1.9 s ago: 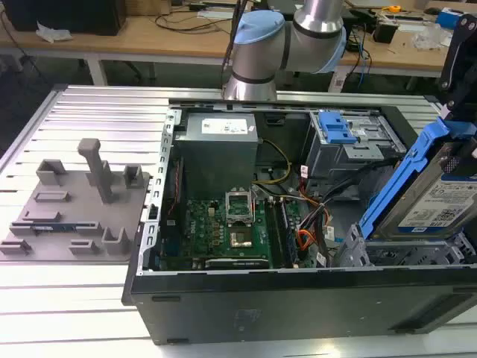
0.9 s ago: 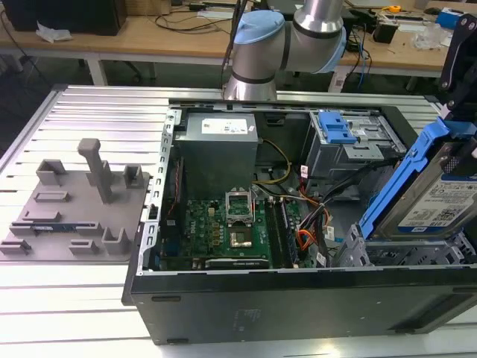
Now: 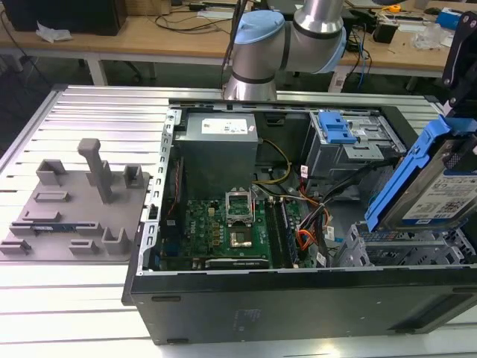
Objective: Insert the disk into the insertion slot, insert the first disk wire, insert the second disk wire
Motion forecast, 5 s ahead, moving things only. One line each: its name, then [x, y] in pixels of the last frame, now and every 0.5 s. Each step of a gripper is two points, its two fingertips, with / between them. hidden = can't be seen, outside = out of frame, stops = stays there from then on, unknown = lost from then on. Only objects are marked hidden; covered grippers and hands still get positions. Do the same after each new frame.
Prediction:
hard disk in blue caddy: [443, 180] [443, 180] [443, 180] [441, 178] [439, 175] [437, 172] [436, 171] [436, 171] [437, 172] [437, 175] [437, 177]
gripper: [442, 144]/[458, 165] [442, 145]/[458, 166] [442, 145]/[457, 167] [443, 144]/[458, 165] [437, 138]/[452, 157] [433, 137]/[447, 156] [433, 137]/[447, 156] [433, 138]/[447, 156] [433, 139]/[448, 158] [434, 141]/[449, 160] [433, 144]/[447, 163]

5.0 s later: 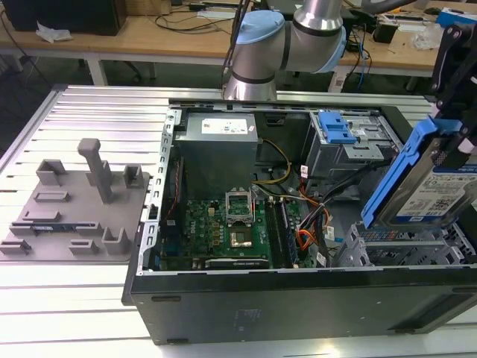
hard disk in blue caddy: [437, 177] [436, 179] [434, 181] [433, 183] [431, 186] [429, 189] [424, 197] [419, 205] [411, 219] [389, 250] [385, 257]
gripper: [433, 144]/[447, 163] [431, 147]/[445, 165] [429, 149]/[443, 168] [428, 152]/[442, 170] [427, 154]/[440, 173] [426, 157]/[439, 175] [419, 166]/[432, 184] [415, 173]/[426, 191] [410, 183]/[421, 202] [405, 188]/[418, 212] [402, 179]/[425, 220]

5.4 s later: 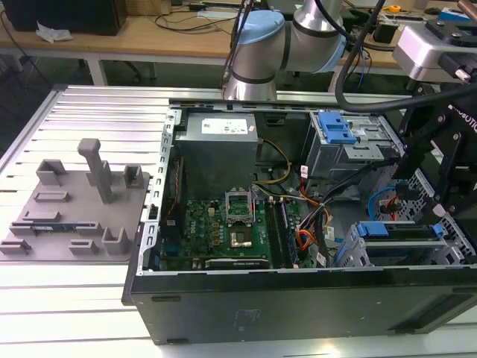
gripper: [402, 179]/[425, 220] [402, 179]/[425, 220] [402, 179]/[425, 220] [401, 178]/[424, 218] [406, 186]/[436, 222] [413, 188]/[442, 224] [407, 179]/[434, 211] [404, 165]/[429, 192] [422, 168]/[450, 195] [428, 174]/[460, 199] [433, 184]/[456, 202]

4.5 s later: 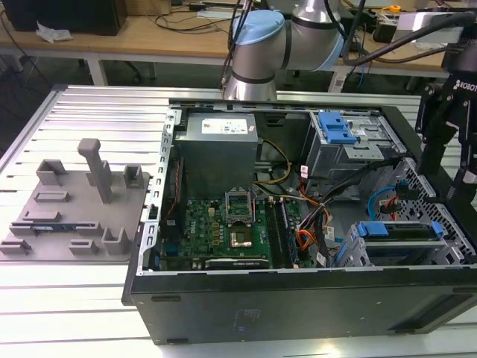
gripper: [428, 174]/[460, 199] [433, 184]/[456, 202] [437, 190]/[454, 203] [432, 183]/[448, 193] [421, 176]/[435, 185] [413, 177]/[426, 186] [409, 175]/[421, 184] [407, 179]/[420, 188] [404, 184]/[416, 193] stops

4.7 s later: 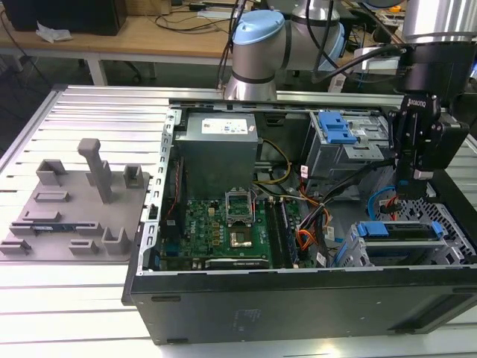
gripper: [404, 186]/[415, 195] [404, 187]/[416, 196] [405, 188]/[417, 196] [408, 191]/[415, 196] [409, 192]/[415, 197] [410, 194]/[414, 196] [410, 194]/[413, 195] [410, 194]/[413, 195] [408, 193]/[411, 195] [407, 192]/[409, 194] [403, 189]/[408, 193]

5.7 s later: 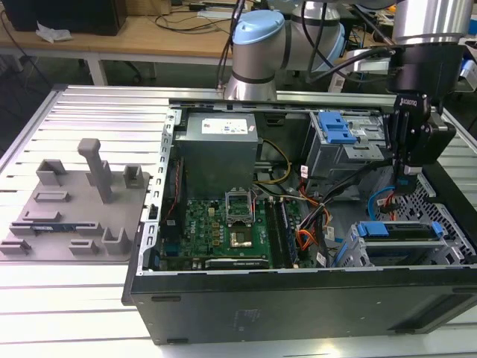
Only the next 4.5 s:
gripper: [401, 186]/[406, 190] [400, 184]/[405, 188] [402, 183]/[407, 187] [402, 183]/[407, 187] [403, 184]/[406, 186] [403, 184]/[406, 186] [407, 184]/[409, 186] [408, 185]/[411, 187] [411, 192]/[414, 194] [411, 196]/[413, 198]

